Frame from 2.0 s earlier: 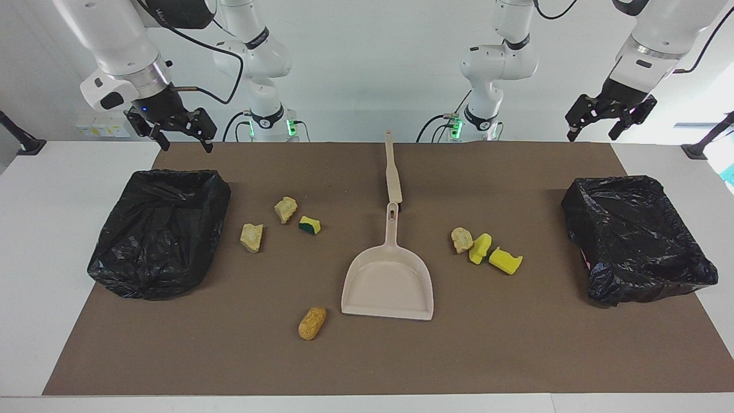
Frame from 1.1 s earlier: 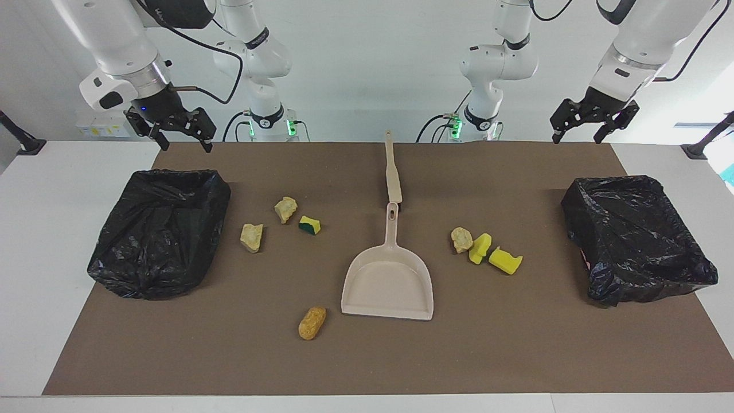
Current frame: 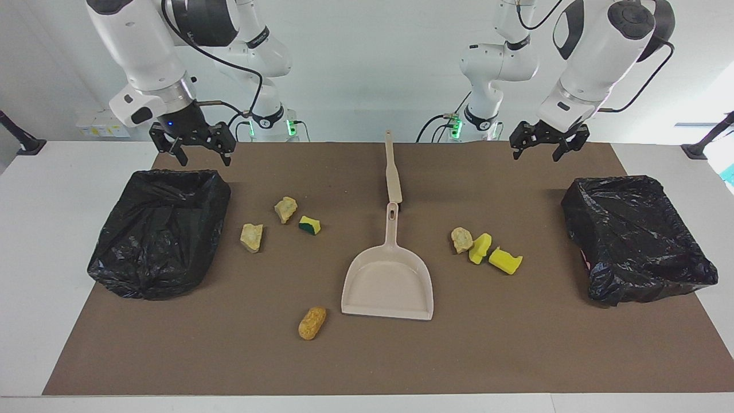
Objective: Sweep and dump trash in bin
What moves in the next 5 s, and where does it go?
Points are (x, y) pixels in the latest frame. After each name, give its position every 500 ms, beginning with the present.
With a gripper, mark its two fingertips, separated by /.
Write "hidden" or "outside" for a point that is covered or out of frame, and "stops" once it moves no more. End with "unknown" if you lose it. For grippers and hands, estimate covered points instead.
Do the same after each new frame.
beige dustpan: (389, 276) (389, 276) (389, 276) (389, 276) (389, 276) (389, 276) (389, 276) (384, 274) (369, 265) (368, 249) (361, 227)
beige hand brush: (392, 171) (392, 171) (392, 171) (392, 171) (392, 171) (392, 171) hidden hidden (390, 177) (404, 177) (463, 187)
robot's left gripper: (497, 161)/(532, 163) (447, 152)/(480, 154) (404, 153)/(433, 155) (383, 149)/(410, 152) (381, 154)/(408, 157) (381, 155)/(408, 158) (381, 156)/(408, 159) (382, 158)/(403, 161) (388, 159)/(396, 160) (413, 154)/(421, 154) (470, 170)/(478, 169)
robot's right gripper: (196, 172)/(235, 171) (231, 193)/(269, 192) (300, 215)/(335, 217) (336, 232)/(370, 234) (376, 234)/(407, 235) (382, 231)/(405, 232) (382, 229)/(394, 229) (367, 224)/(378, 223) (331, 215)/(342, 211) (324, 207)/(332, 199) (308, 210)/(312, 201)

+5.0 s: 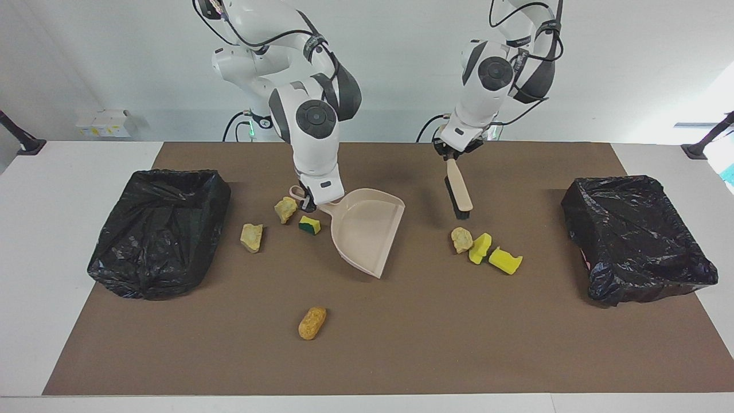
beige dustpan: (361, 227) (357, 225) (359, 225) (360, 225) (364, 226) (366, 226) (368, 226) (353, 225) (289, 213) (242, 202) (183, 193)
beige hand brush: (456, 184) (533, 219) (543, 251) (513, 242) (455, 227) (426, 219) (411, 206) (449, 197) (412, 187) (401, 184) (398, 182)
pale yellowish lump: (461, 239) (461, 239) (461, 239) (461, 239) (426, 231) (406, 227) (387, 225) (371, 224) (312, 210) (268, 199) (210, 190)
narrow yellow sponge piece: (479, 248) (479, 248) (479, 248) (475, 248) (417, 245) (386, 245) (370, 242) (351, 241) (288, 232) (242, 223) (182, 213)
wide yellow sponge piece: (506, 260) (506, 260) (506, 260) (492, 259) (435, 253) (406, 250) (389, 247) (370, 248) (310, 235) (264, 225) (205, 215)
robot's left gripper: (463, 167)/(471, 166) (529, 206)/(538, 206) (529, 231)/(538, 232) (493, 216)/(501, 217) (438, 202)/(446, 203) (402, 188)/(410, 190) (425, 175)/(433, 176) (439, 173)/(447, 173) (401, 166)/(408, 166) (393, 165)/(400, 166) (390, 165)/(399, 165)
robot's right gripper: (309, 210)/(313, 200) (312, 213)/(314, 204) (314, 214)/(317, 205) (315, 214)/(318, 205) (320, 217)/(322, 208) (324, 219)/(326, 210) (324, 217)/(326, 209) (294, 210)/(297, 201) (236, 206)/(239, 196) (163, 198)/(166, 188) (93, 188)/(97, 178)

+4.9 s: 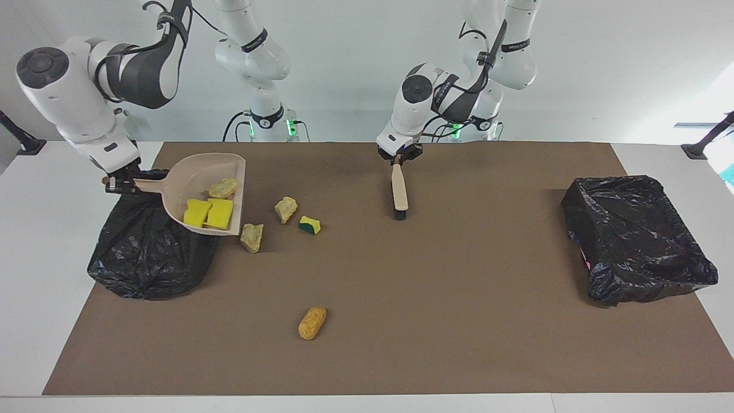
beige dustpan: (196, 192) (138, 196) (118, 197) (104, 197) (117, 186) (118, 180) (111, 176) (153, 184) (188, 192) (232, 206) (287, 219)
pale yellowish lump: (222, 188) (168, 195) (157, 206) (155, 218) (151, 222) stops
narrow yellow sponge piece: (196, 212) (135, 215) (125, 217) (123, 219) (142, 210) (162, 212) (167, 211) stops
wide yellow sponge piece: (219, 213) (159, 219) (148, 225) (145, 231) (161, 222) (178, 226) stops
robot's left gripper: (391, 165)/(398, 165) (384, 164)/(407, 164) (412, 187)/(439, 183) (464, 205)/(493, 201) (507, 208)/(537, 208) (533, 182)/(567, 183) (553, 142)/(590, 143) (561, 127)/(599, 128) (567, 123)/(606, 124) (575, 128)/(614, 127) (574, 129)/(612, 128)
robot's right gripper: (112, 188)/(115, 178) (49, 185)/(55, 174) (42, 174)/(48, 164) (42, 166)/(46, 156) (74, 148)/(78, 138) (66, 147)/(69, 137) (62, 146)/(63, 135) (94, 153)/(97, 144) (139, 161)/(148, 153) (196, 162)/(208, 157) (275, 170)/(287, 167)

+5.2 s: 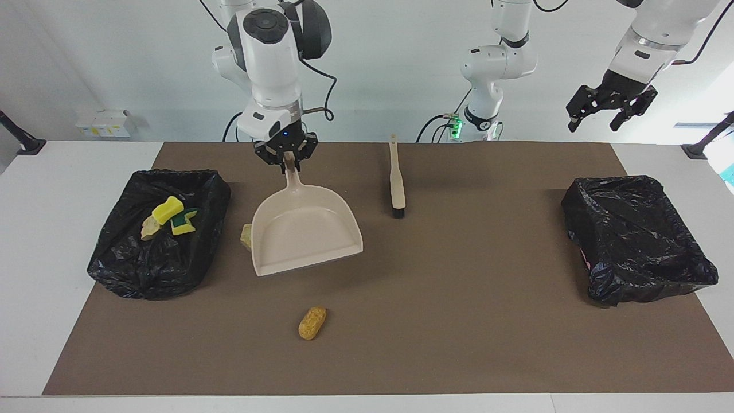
beige dustpan: (304, 223) (347, 256) (393, 292) stops
beige hand brush: (397, 180) (397, 180) hidden hidden hidden (397, 180) (397, 180) (397, 180) (397, 180) (362, 164) (345, 159)
robot's left gripper: (574, 129)/(612, 128) (573, 129)/(612, 128) (575, 129)/(614, 128) (575, 129)/(614, 128) (575, 129)/(614, 128) (575, 129)/(614, 128) (575, 129)/(614, 128) (575, 129)/(614, 128) (575, 129)/(614, 128) (572, 129)/(611, 128) (525, 137)/(567, 142)
robot's right gripper: (296, 177)/(308, 176) (352, 219)/(364, 218) (385, 242)/(396, 242) (384, 239)/(404, 238) (373, 213)/(406, 213) (375, 169)/(406, 170) (380, 157)/(408, 156) (382, 159)/(405, 157) (386, 157)/(393, 157) (354, 137)/(362, 138) (313, 129)/(321, 132)

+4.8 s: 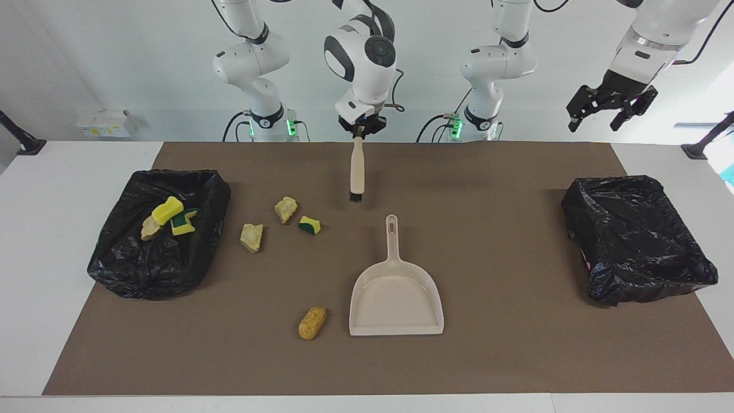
beige dustpan: (396, 291) (396, 291) (396, 291) (396, 291) (396, 291) (396, 291) (410, 302) (427, 289) (425, 247) (419, 225) (416, 226)
beige hand brush: (357, 162) (326, 155) (250, 188) (231, 201) (236, 202) (250, 202) (267, 200) (282, 197) (298, 197) (314, 199) (334, 202)
pale yellow chunk: (251, 236) (251, 236) (251, 236) (251, 236) (251, 236) (266, 235) (283, 233) (296, 232) (311, 233) (327, 235) (348, 237)
yellowish crusty chunk: (286, 209) (286, 209) (286, 209) (286, 209) (286, 209) (286, 209) (289, 208) (298, 208) (314, 208) (329, 209) (348, 212)
green and yellow sponge piece: (310, 225) (310, 225) (310, 225) (310, 225) (310, 225) (310, 225) (313, 225) (319, 226) (330, 229) (342, 232) (363, 235)
robot's left gripper: (542, 130)/(582, 133) (478, 172)/(517, 178) (406, 229)/(441, 232) (375, 232)/(408, 236) (375, 236)/(404, 239) (391, 241)/(401, 242) (430, 247)/(442, 251) (474, 227)/(483, 235) (477, 206)/(482, 215) (467, 203)/(471, 211) (464, 204)/(468, 212)
robot's right gripper: (327, 127)/(335, 129) (287, 137)/(295, 140) (259, 158)/(267, 161) (235, 174)/(243, 176) (239, 175)/(247, 175) (254, 174)/(262, 173) (269, 172)/(277, 171) (282, 169)/(290, 169) (299, 171)/(307, 171) (311, 172)/(319, 172) (332, 177)/(340, 177)

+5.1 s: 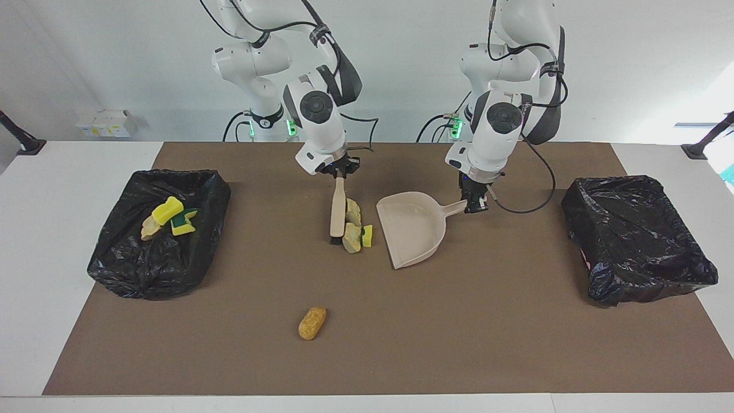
beige dustpan: (415, 226) (415, 226) (416, 230) (419, 239) (423, 248) (424, 250) (424, 250) (424, 250) (424, 251) stops
beige hand brush: (338, 203) (344, 203) (363, 204) (344, 219) (303, 253) (286, 300) (321, 296) (356, 272) (369, 248) (348, 219) (340, 208)
pale yellow chunk: (352, 237) (358, 237) (390, 238) (411, 246) (419, 256) (421, 259) (421, 259) (421, 259) (422, 260) (425, 264) (426, 267)
yellowish crusty chunk: (352, 212) (358, 212) (392, 215) (409, 224) (411, 234) (412, 236) (412, 236) (411, 236) (411, 237) (415, 240) (415, 243)
green and yellow sponge piece: (367, 235) (373, 236) (411, 240) (434, 248) (442, 255) (444, 257) (444, 257) (443, 257) (443, 258) (444, 262) (445, 264)
golden brown potato: (312, 322) (312, 322) (312, 322) (312, 322) (312, 322) (315, 321) (339, 308) (373, 280) (394, 262) (401, 258) (403, 258)
robot's left gripper: (463, 204)/(467, 213) (463, 205)/(467, 214) (462, 205)/(467, 214) (462, 207)/(469, 214) (462, 209)/(469, 216) (461, 209)/(469, 216) (461, 209)/(469, 216) (460, 209)/(468, 216) (460, 210)/(468, 217) (460, 215)/(468, 222) (485, 222)/(495, 228)
robot's right gripper: (338, 177)/(346, 177) (377, 179)/(385, 178) (369, 178)/(377, 178) (334, 191)/(342, 191) (288, 230)/(297, 229) (276, 271)/(286, 270) (305, 266)/(314, 264) (335, 243)/(343, 239) (364, 215)/(371, 211) (327, 186)/(335, 183) (336, 162)/(344, 161)

